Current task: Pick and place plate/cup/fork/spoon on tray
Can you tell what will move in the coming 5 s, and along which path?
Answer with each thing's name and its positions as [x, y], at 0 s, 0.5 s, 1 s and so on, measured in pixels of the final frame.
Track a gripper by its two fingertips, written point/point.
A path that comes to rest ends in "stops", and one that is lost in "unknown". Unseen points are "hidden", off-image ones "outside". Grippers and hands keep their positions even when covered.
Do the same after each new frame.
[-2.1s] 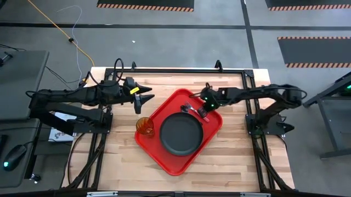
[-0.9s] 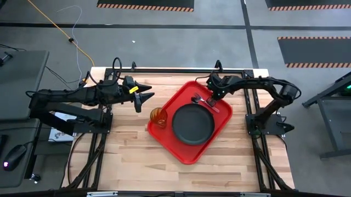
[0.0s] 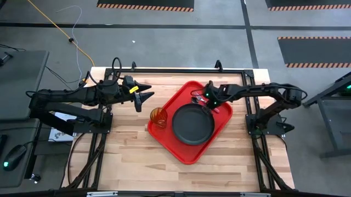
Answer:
robot's left gripper: [152, 86]/[154, 92] [152, 86]/[154, 92] [152, 86]/[154, 92] [152, 86]/[154, 92] [152, 86]/[154, 91] [152, 85]/[154, 91] [153, 94]/[155, 99] [146, 97]/[146, 101] [134, 100]/[134, 100] [134, 107]/[134, 107] [138, 118]/[138, 118]
robot's right gripper: [207, 106]/[207, 106] [206, 109]/[206, 109] [204, 113]/[204, 113] [210, 113]/[210, 113] [208, 110]/[208, 110] [203, 103]/[203, 103] [196, 101]/[196, 101] [191, 97]/[191, 97] [190, 94]/[190, 94] [192, 95]/[192, 95] [196, 95]/[196, 95]

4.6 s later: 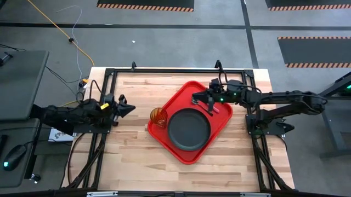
robot's left gripper: [135, 108]/[135, 108] [137, 119]/[137, 119] stops
robot's right gripper: [192, 95]/[192, 95] [197, 95]/[197, 95] [201, 97]/[201, 97] [202, 98]/[202, 98] [202, 96]/[202, 96] [202, 87]/[202, 87] [210, 76]/[210, 76] [207, 96]/[207, 96] [223, 103]/[223, 103] [225, 112]/[225, 112] [237, 107]/[237, 107]

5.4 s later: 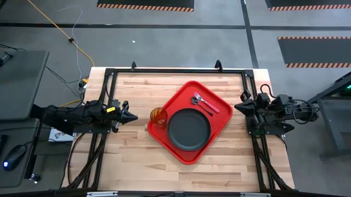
robot's right gripper: [235, 107]/[235, 107] [231, 102]/[231, 102] [227, 106]/[227, 106] [233, 108]/[233, 108] [232, 108]/[232, 108] [225, 113]/[225, 113] [222, 117]/[222, 117] [221, 119]/[221, 119] stops

